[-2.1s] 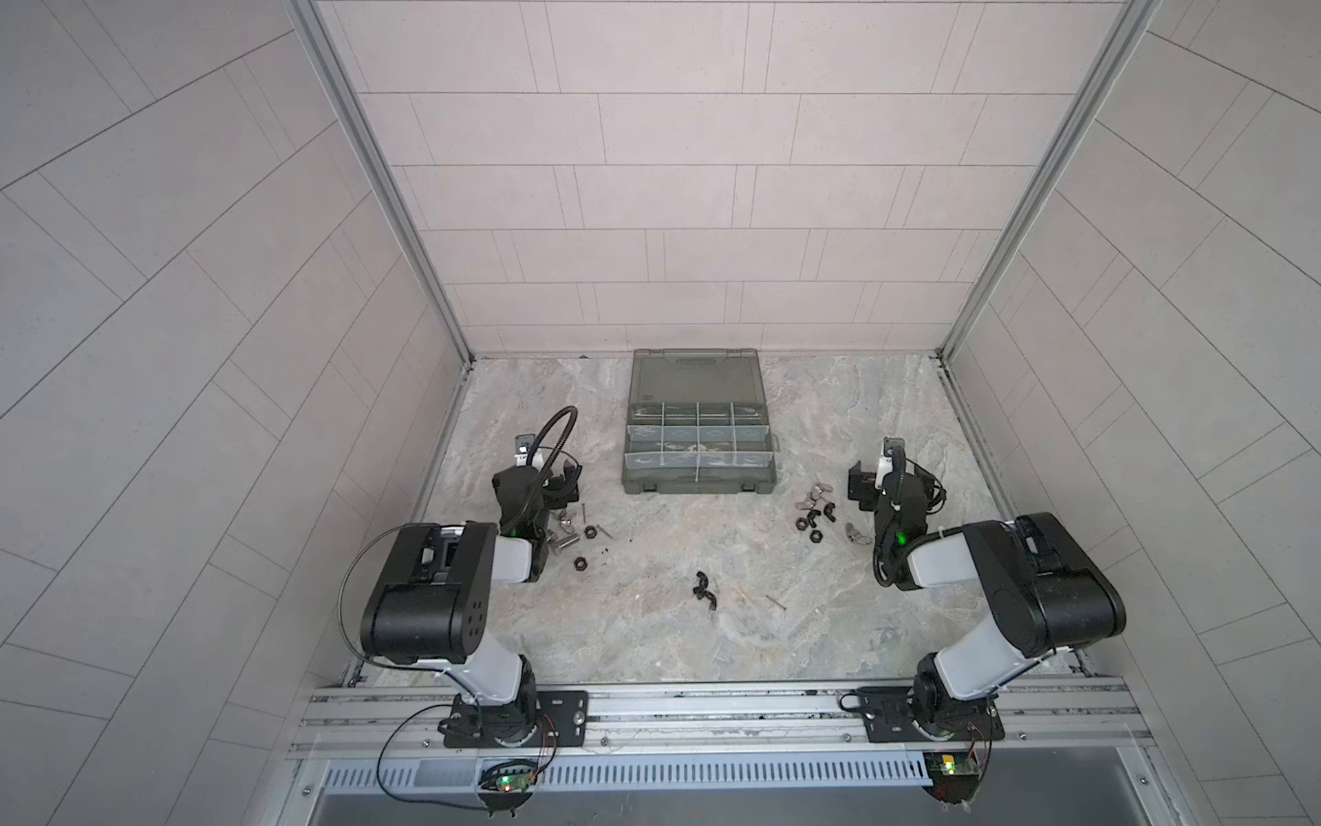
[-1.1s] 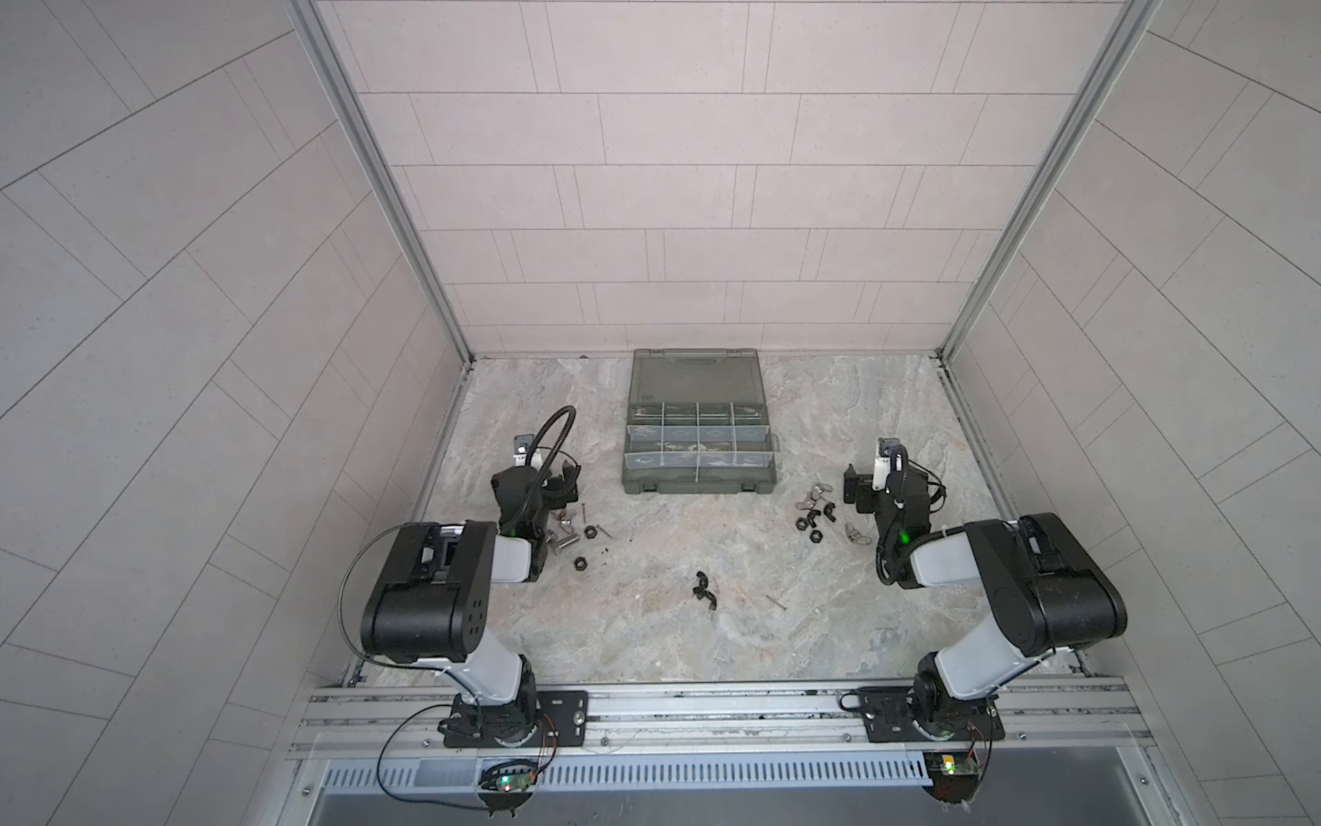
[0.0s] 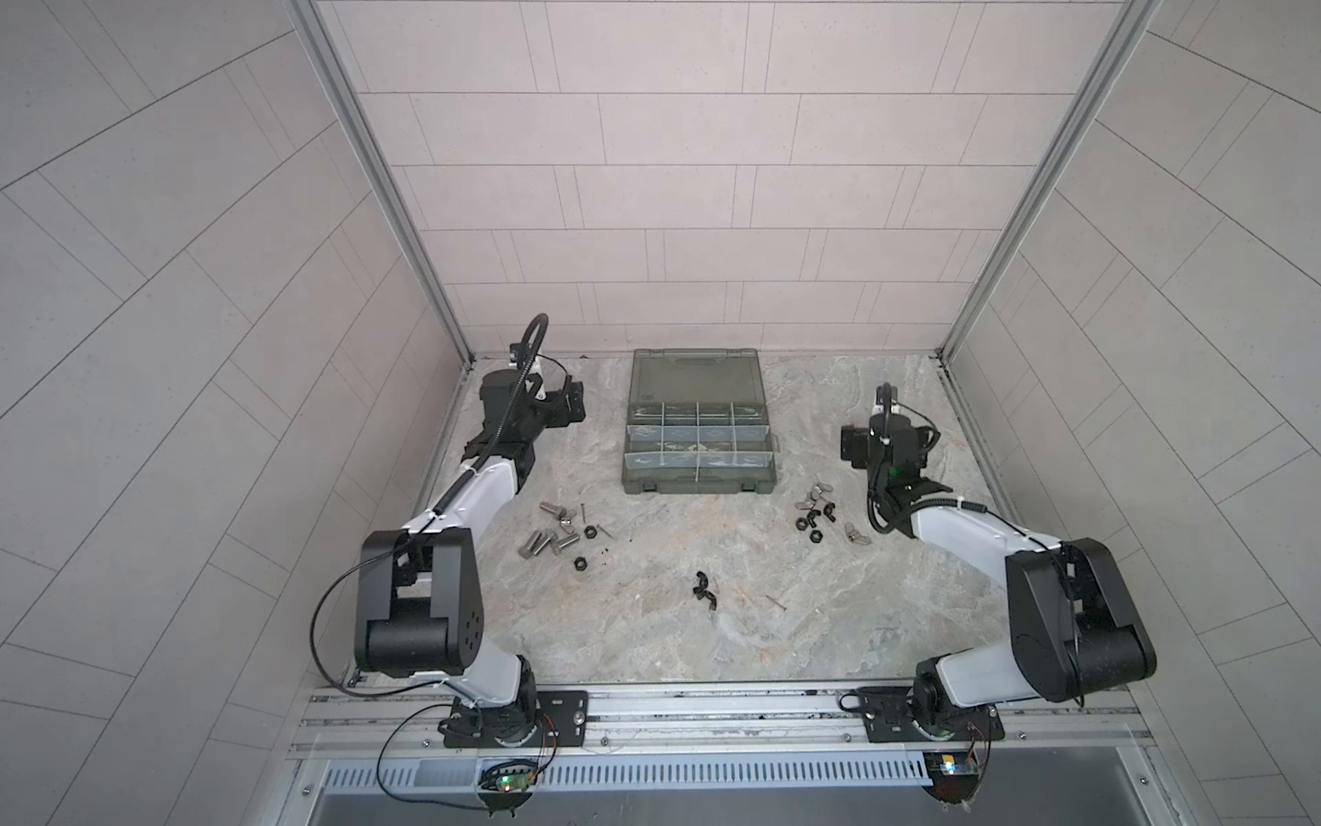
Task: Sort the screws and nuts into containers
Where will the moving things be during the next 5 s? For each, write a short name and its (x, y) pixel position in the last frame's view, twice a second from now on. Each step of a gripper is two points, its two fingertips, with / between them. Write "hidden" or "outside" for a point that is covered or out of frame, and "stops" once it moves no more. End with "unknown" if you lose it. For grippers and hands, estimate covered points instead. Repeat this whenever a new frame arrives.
silver wing nut: (819, 491) (819, 491) (819, 491) (819, 491) (819, 492) (818, 493) (819, 482) (816, 464) (783, 438) (766, 438) (760, 442)
left gripper: (566, 384)/(582, 384) (613, 398)/(629, 400) (637, 423)/(653, 427) (649, 429)/(664, 433) (649, 431)/(664, 436) (648, 433)/(663, 439) (652, 433)/(667, 439) (657, 431)/(672, 437) (667, 429)/(683, 438) (686, 436)/(703, 449) (711, 450)/(725, 467)
right gripper: (842, 432)/(859, 432) (830, 444)/(846, 448) (820, 481)/(838, 487) (812, 487)/(830, 493) (810, 487)/(827, 494) (809, 487)/(824, 494) (811, 475)/(826, 481) (808, 458)/(823, 463) (777, 432)/(789, 437) (760, 432)/(772, 436) (766, 448)/(784, 455)

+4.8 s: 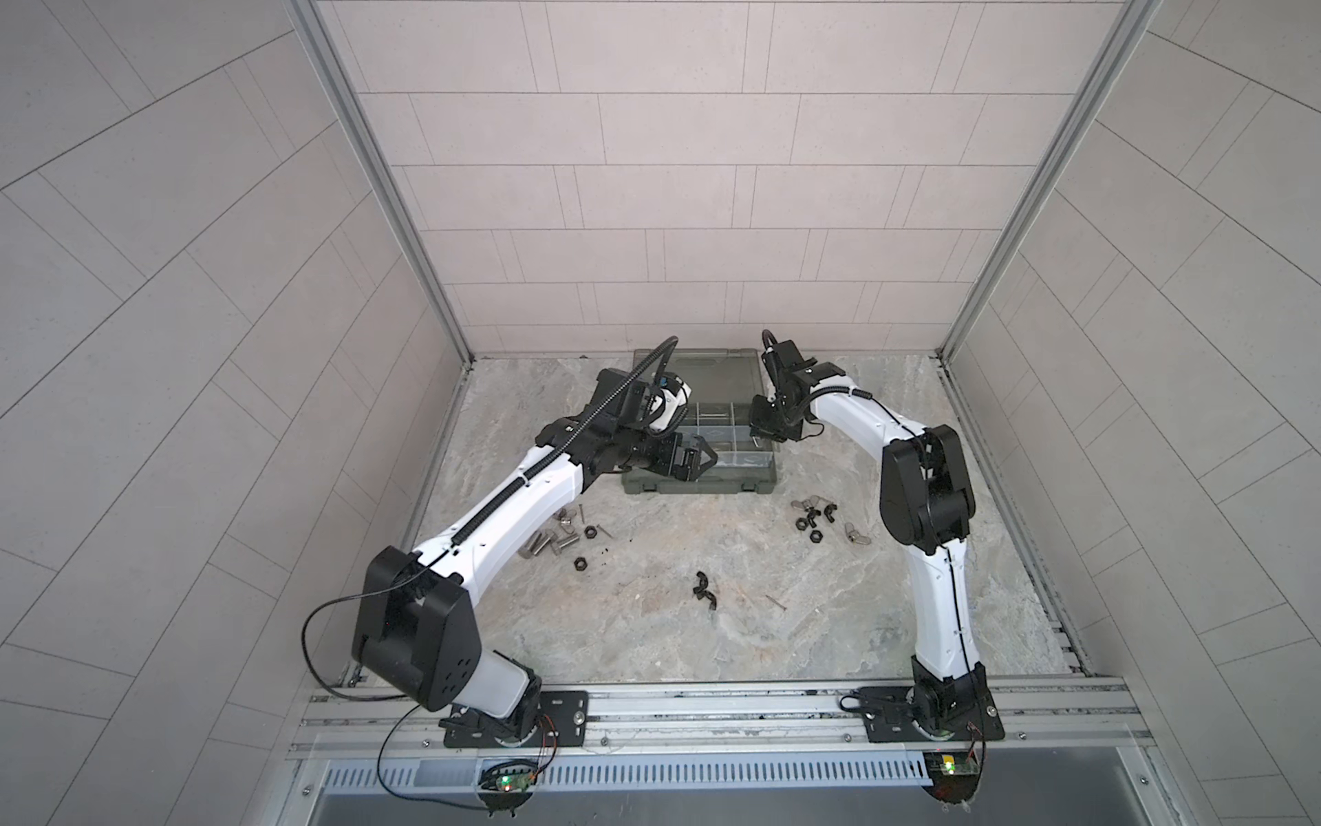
silver wing nut: (857, 535) (857, 535) (857, 535) (857, 535) (857, 535) (855, 537) (852, 539) (817, 490) (782, 442) (757, 438) (753, 440)
left gripper: (702, 442)/(716, 458) (725, 462)/(739, 479) (748, 481)/(761, 500) (760, 489)/(772, 506) (757, 488)/(769, 504) (755, 487)/(767, 504) (753, 487)/(766, 504) (746, 490)/(756, 507) (739, 494)/(747, 510) (716, 483)/(724, 500) (712, 481)/(722, 498)
right gripper: (751, 434)/(768, 440) (789, 471)/(807, 477) (827, 508)/(847, 514) (846, 522)/(867, 529) (845, 528)/(864, 535) (844, 532)/(861, 538) (844, 533)/(859, 539) (810, 484)/(824, 490) (776, 436)/(789, 442) (753, 432)/(766, 436) (745, 434)/(762, 438)

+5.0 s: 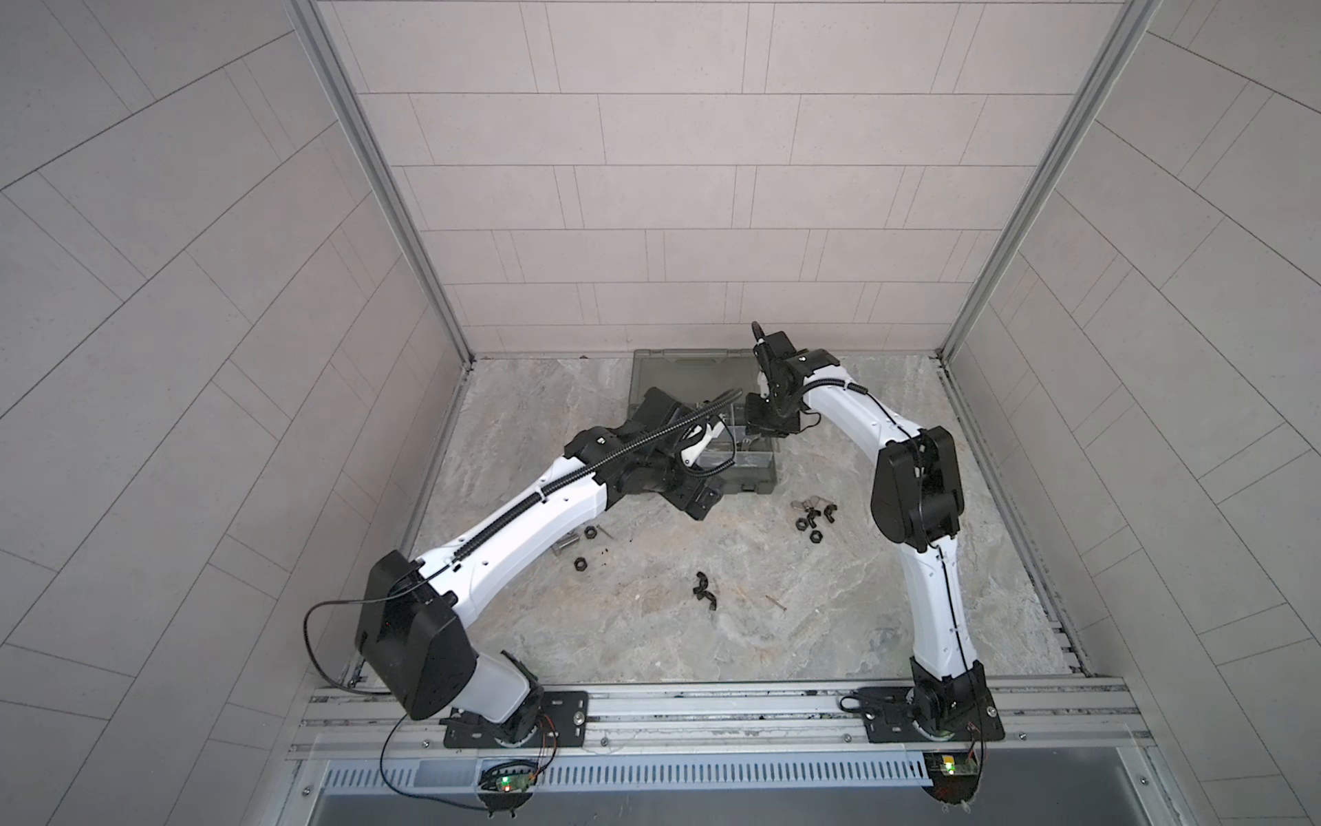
silver wing nut: (805, 504) (805, 504) (805, 504) (805, 504) (802, 504) (801, 504) (795, 479) (811, 446) (844, 430) (855, 427) (857, 429)
right gripper: (745, 434)/(762, 438) (777, 456)/(793, 460) (792, 483)/(808, 489) (798, 499)/(814, 505) (797, 499)/(811, 506) (797, 498)/(809, 504) (791, 473)/(803, 479) (774, 433)/(786, 438) (782, 422)/(796, 428) (812, 406)/(829, 411) (832, 413)/(849, 416)

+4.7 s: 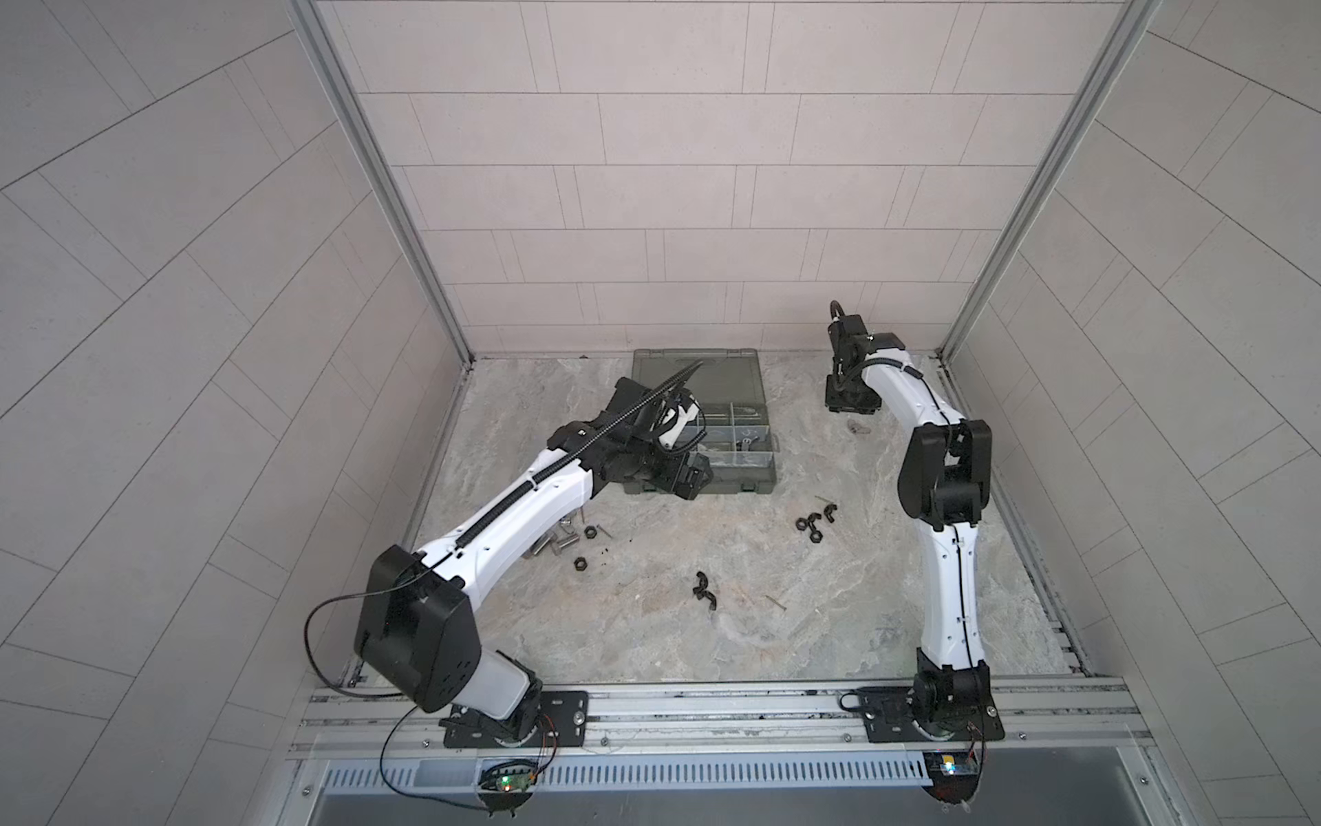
silver wing nut: (857, 427) (857, 430) (857, 432) (857, 432) (849, 439) (810, 432) (767, 424) (757, 434) (750, 440) stops
left gripper: (700, 458)/(712, 475) (703, 457)/(714, 474) (706, 456)/(716, 473) (706, 455)/(716, 471) (706, 454)/(716, 471) (705, 454)/(715, 471) (704, 454)/(714, 471) (699, 455)/(710, 471) (696, 461)/(706, 478) (686, 469)/(697, 484) (655, 479)/(666, 491)
right gripper: (828, 407)/(844, 411) (836, 417)/(854, 421) (844, 428)/(863, 430) (848, 429)/(863, 431) (843, 435)/(856, 437) (804, 428)/(817, 430) (760, 420)/(773, 422) (751, 428)/(763, 430) (744, 435)/(757, 437) (745, 435)/(759, 437) (743, 448)/(758, 453)

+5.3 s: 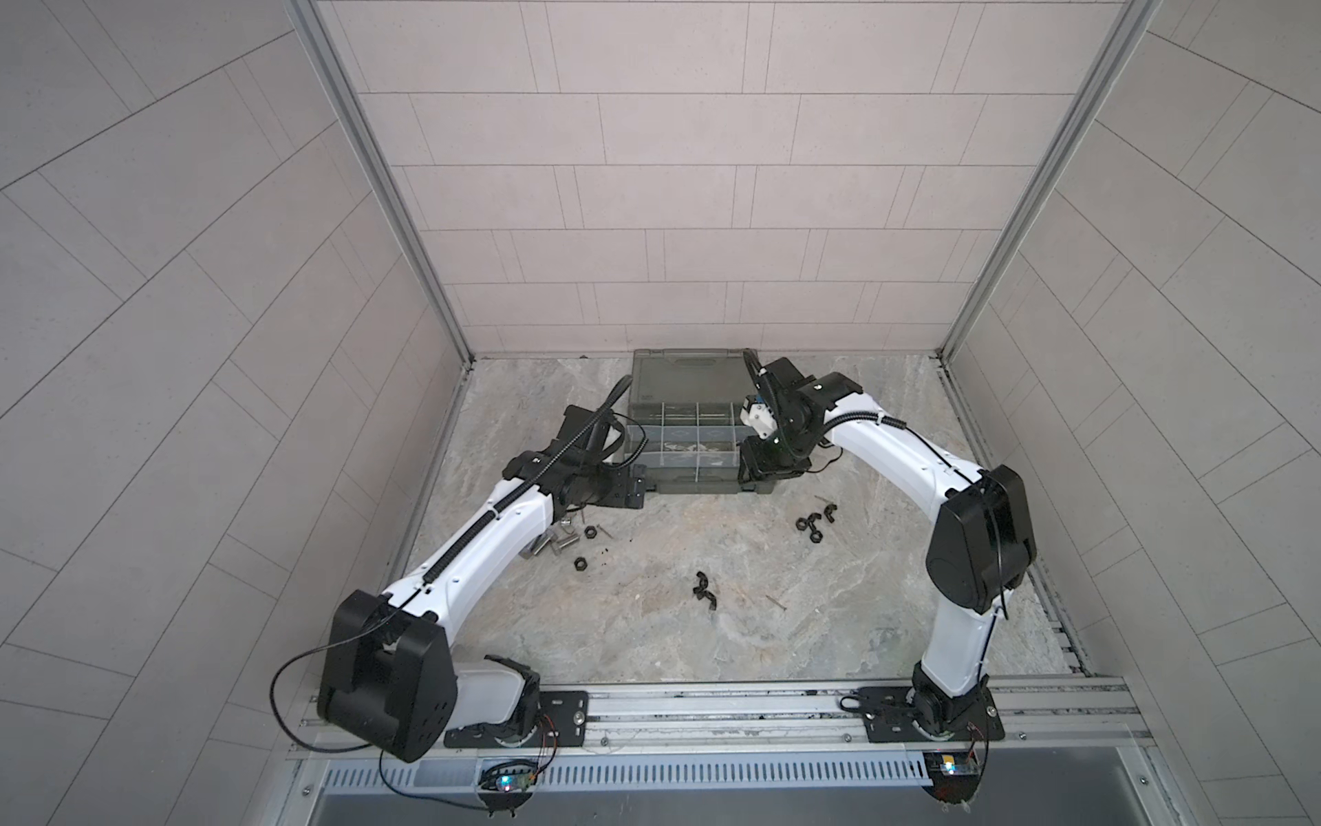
silver wing nut: (566, 518) (566, 518) (566, 518) hidden (568, 525) (569, 525) (571, 522) (607, 493) (664, 448) (713, 435) (747, 442)
left gripper: (632, 483)/(644, 494) (592, 504)/(611, 506) (569, 518)/(593, 516) (559, 524)/(584, 522) (561, 525)/(580, 522) (563, 525)/(578, 521) (565, 520)/(579, 516) (600, 492)/(615, 487) (658, 447)/(673, 443) (707, 434)/(720, 431) (740, 440)/(753, 438)
right gripper: (739, 471)/(753, 479) (742, 478)/(759, 486) (750, 484)/(766, 492) (753, 485)/(769, 494) (752, 484)/(768, 492) (753, 482)/(769, 490) (758, 478)/(774, 487) (770, 480)/(787, 488) (786, 484)/(804, 494) (800, 486)/(818, 497) (811, 487)/(829, 500)

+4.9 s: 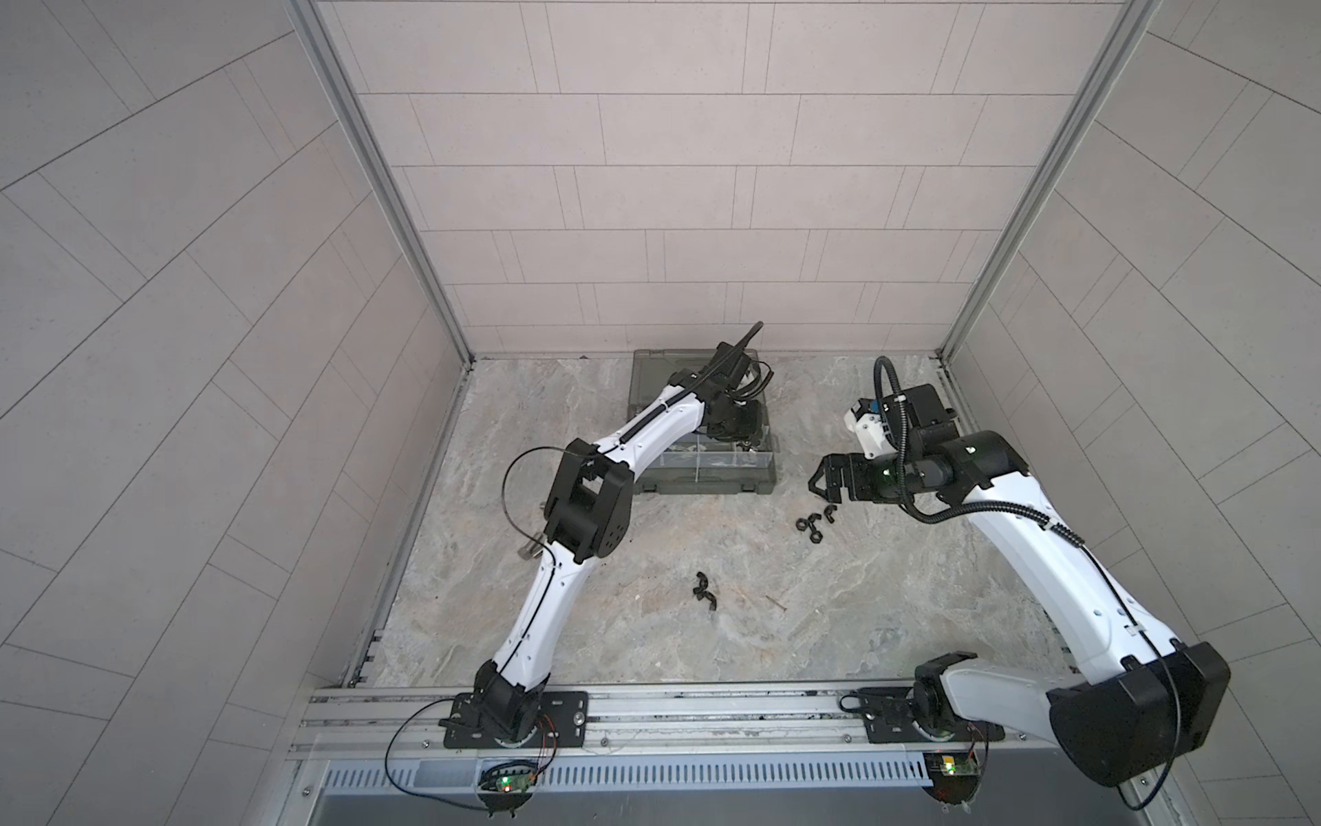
left gripper: (741, 440)/(753, 438) (737, 442)/(753, 440) (732, 427)/(750, 424) (663, 458)/(680, 454) (609, 485)/(625, 481) stops
right gripper: (809, 487)/(828, 500) (817, 487)/(836, 502) (816, 483)/(834, 496) (813, 489)/(831, 497) (810, 498)/(827, 505) (808, 510)/(824, 516) stops

